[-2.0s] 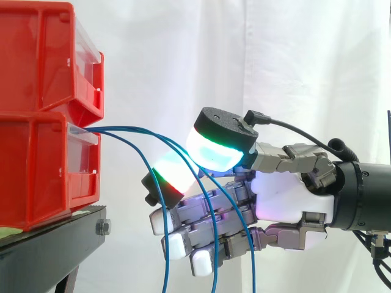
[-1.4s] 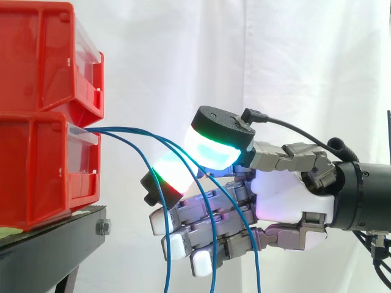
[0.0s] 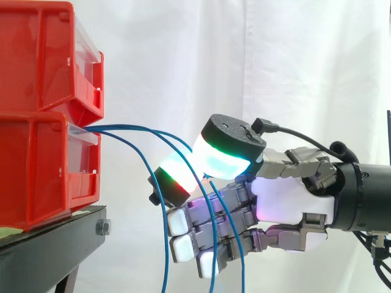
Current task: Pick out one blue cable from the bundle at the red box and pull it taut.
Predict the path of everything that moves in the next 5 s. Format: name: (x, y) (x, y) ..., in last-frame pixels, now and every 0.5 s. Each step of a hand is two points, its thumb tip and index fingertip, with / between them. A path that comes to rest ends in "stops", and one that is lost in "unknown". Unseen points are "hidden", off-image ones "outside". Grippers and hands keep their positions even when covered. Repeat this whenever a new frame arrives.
blue cable: (201, 166) (201, 166) (201, 166) (201, 166) (203, 166) (205, 167) (205, 168) (206, 170) (207, 169) (209, 169) (205, 170)
blue cable: (192, 170) (182, 175) (171, 181) (164, 184) stops
five-fingered robot hand: (202, 153)/(170, 173) (202, 151)/(170, 173) (201, 149)/(169, 173) (199, 146)/(169, 173) (198, 136)/(169, 173) (197, 116)/(169, 174) (201, 127)/(170, 176) (197, 145)/(172, 179) (195, 142)/(172, 179) (194, 143)/(173, 179) (199, 123)/(170, 179)

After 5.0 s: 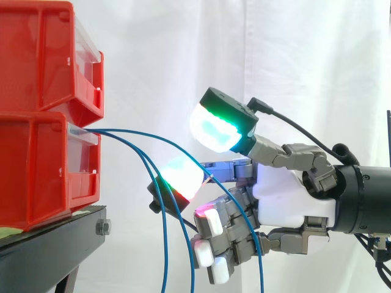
five-fingered robot hand: (199, 123)/(170, 179) (206, 147)/(172, 179) (205, 155)/(175, 176) (199, 147)/(171, 175) (196, 143)/(169, 175) (193, 140)/(170, 176) (193, 131)/(170, 177) (192, 132)/(170, 177) (190, 139)/(171, 178) stops

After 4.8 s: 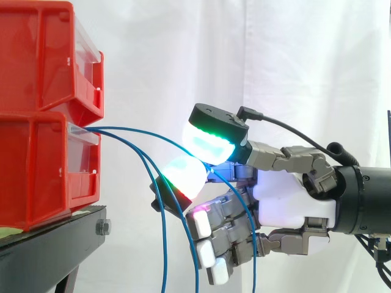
blue cable: (207, 167) (208, 170) (207, 170) (206, 173) (205, 177) (211, 182) (232, 178) (246, 167) (247, 143) (250, 144) (254, 145)
blue cable: (167, 184) (164, 184) (163, 185) (163, 186) (164, 186) (165, 185) (170, 180) (173, 178) (158, 179) stops
five-fingered robot hand: (191, 139)/(172, 177) (194, 140)/(169, 177) (194, 143)/(169, 178) (195, 148)/(170, 181) (197, 155)/(174, 189) (206, 162)/(186, 200) (229, 162)/(214, 200) (241, 152)/(229, 190) (230, 120)/(213, 160) stops

